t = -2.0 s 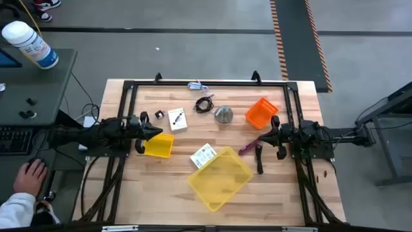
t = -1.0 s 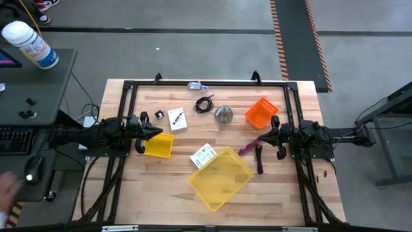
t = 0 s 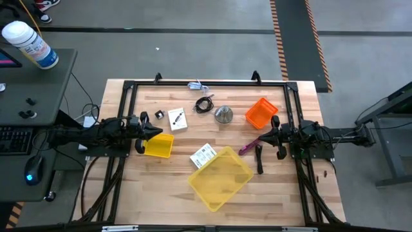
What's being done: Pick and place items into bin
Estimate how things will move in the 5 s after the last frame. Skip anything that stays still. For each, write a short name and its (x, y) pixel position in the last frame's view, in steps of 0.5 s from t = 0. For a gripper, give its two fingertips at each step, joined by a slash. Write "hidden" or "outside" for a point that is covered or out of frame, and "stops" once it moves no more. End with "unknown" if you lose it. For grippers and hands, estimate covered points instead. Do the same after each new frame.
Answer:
robot's left gripper: (163, 131)/(163, 131) (163, 131)/(163, 131) (163, 130)/(163, 130) (163, 129)/(163, 129) (162, 128)/(162, 128) (162, 126)/(162, 126) (156, 118)/(156, 118) (159, 108)/(159, 108) (157, 100)/(157, 100) (164, 105)/(165, 105) (169, 110)/(169, 110)
robot's right gripper: (257, 139)/(257, 138) (257, 139)/(257, 138) (257, 139)/(257, 138) (257, 139)/(257, 138) (257, 138)/(257, 138) (258, 137)/(258, 137) (266, 113)/(266, 113) (259, 107)/(259, 107) (243, 102)/(243, 102) (244, 118)/(244, 118) (258, 139)/(261, 136)

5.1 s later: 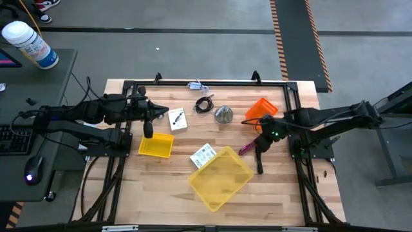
black hand tool: (259, 159) (259, 159) (259, 159) (259, 159) (258, 156) (248, 135) (222, 101) (210, 96) (209, 98) (207, 99) (204, 101)
robot's left gripper: (169, 108)/(169, 108) (169, 108)/(169, 108) (169, 108)/(169, 108) (169, 108)/(169, 108) (169, 107)/(169, 107) (169, 107)/(169, 107) (173, 114)/(173, 114) (189, 115)/(189, 115) (199, 107)/(200, 114) (204, 101)/(207, 109) (204, 100)/(207, 107)
robot's right gripper: (259, 141)/(263, 139) (257, 149)/(266, 148) (254, 149)/(264, 148) (254, 153)/(262, 152) (252, 154)/(254, 154) (242, 128)/(244, 126) (215, 89)/(217, 87) (208, 89)/(209, 86) (207, 92)/(207, 89) (205, 92)/(205, 89) (201, 95)/(201, 92)

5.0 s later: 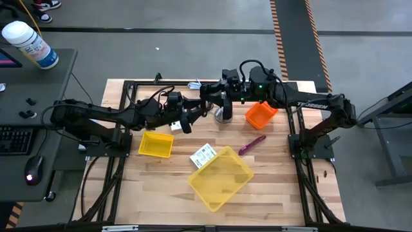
black hand tool: (204, 101) (203, 100) (191, 104) (171, 111) (154, 126) (157, 135) (158, 136) (161, 136) (159, 136) (163, 136) (168, 137)
robot's left gripper: (204, 100)/(207, 107) (205, 102)/(206, 103) (196, 100)/(196, 101) (171, 114)/(171, 115) (152, 128)/(152, 130) (152, 135)/(151, 136) (152, 136)/(152, 137) (154, 136)/(154, 137) (153, 137)/(153, 138) (157, 137)/(157, 138) (162, 138)/(163, 139)
robot's right gripper: (201, 95)/(201, 92) (201, 95)/(201, 92) (209, 101)/(209, 94) (218, 105)/(219, 98) (219, 105)/(221, 98) stops

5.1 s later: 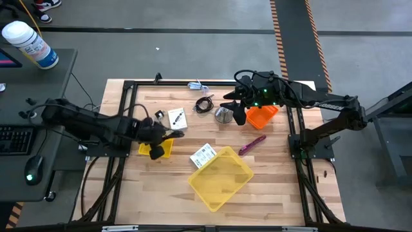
black hand tool: (169, 137) (164, 139) (159, 142) (154, 144) stops
robot's left gripper: (163, 140)/(163, 141) (156, 141)/(157, 142) (149, 145)/(150, 146) (148, 146)/(149, 148) (149, 145)/(152, 149) (157, 138)/(160, 144) (171, 122)/(175, 129) (170, 110)/(175, 114) (160, 117)/(165, 119) (161, 105)/(166, 109) (157, 109)/(162, 114)
robot's right gripper: (221, 105)/(223, 98) (221, 105)/(223, 98) (221, 105)/(223, 98) (221, 105)/(223, 98) (221, 105)/(223, 98) (230, 116)/(232, 110) (236, 131)/(237, 125) (239, 140)/(240, 133) (233, 139)/(234, 133) stops

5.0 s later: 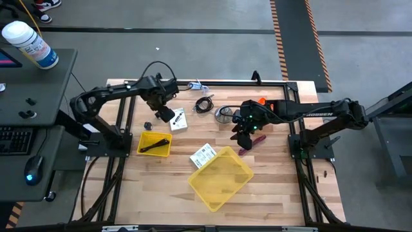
robot's left gripper: (157, 109)/(162, 114) (156, 108)/(163, 116) (155, 107)/(162, 114) (156, 108)/(162, 115) (155, 112)/(161, 118) (157, 112)/(161, 117) (158, 114)/(161, 118) (163, 111)/(166, 115) (187, 119)/(190, 124) (206, 139)/(207, 144) (218, 163)/(219, 168)
robot's right gripper: (231, 138)/(232, 132) (230, 138)/(230, 132) (229, 137)/(230, 131) (228, 137)/(229, 130) (228, 135)/(229, 129) (226, 133)/(228, 127) (226, 132)/(228, 127) (231, 123)/(233, 117) (239, 123)/(241, 117) (256, 127)/(257, 120) (260, 137)/(261, 129)

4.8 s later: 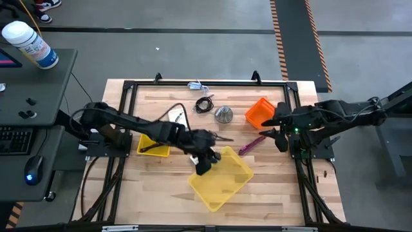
robot's left gripper: (216, 155)/(217, 161) (213, 178)/(214, 184) (208, 177)/(208, 184) (206, 177)/(206, 184) (207, 179)/(206, 185) (206, 179)/(205, 186) (206, 174)/(205, 184) (193, 147)/(198, 155) (185, 135)/(191, 141) (176, 125)/(183, 131) (164, 123)/(171, 129)
robot's right gripper: (260, 133)/(260, 126) (262, 139)/(262, 132) (262, 139)/(262, 132) (262, 138)/(262, 130) (262, 138)/(262, 130) (262, 138)/(262, 130) (262, 138)/(262, 130) (261, 136)/(262, 128) (261, 134)/(262, 126) (255, 129)/(257, 121) (248, 124)/(250, 117)

